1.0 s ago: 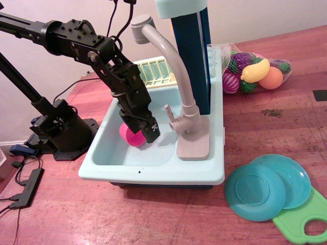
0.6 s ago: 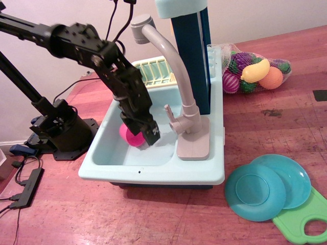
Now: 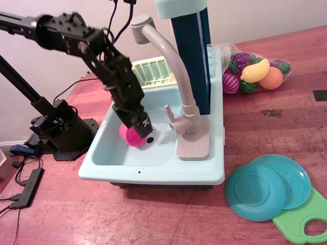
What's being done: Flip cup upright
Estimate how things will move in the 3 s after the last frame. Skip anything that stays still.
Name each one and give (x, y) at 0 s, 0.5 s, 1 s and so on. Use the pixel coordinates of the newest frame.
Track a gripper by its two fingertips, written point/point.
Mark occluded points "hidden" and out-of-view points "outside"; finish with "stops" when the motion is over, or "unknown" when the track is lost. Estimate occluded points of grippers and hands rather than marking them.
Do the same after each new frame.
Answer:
pink plastic cup: (134, 133) (134, 133) (134, 133) (137, 135) (142, 136) stops
black robot gripper: (145, 136)/(129, 128) (134, 130)/(119, 122) (134, 125)/(119, 117) (137, 137)/(124, 127) (134, 136)/(126, 129) (132, 134)/(126, 129) (133, 122)/(120, 112)

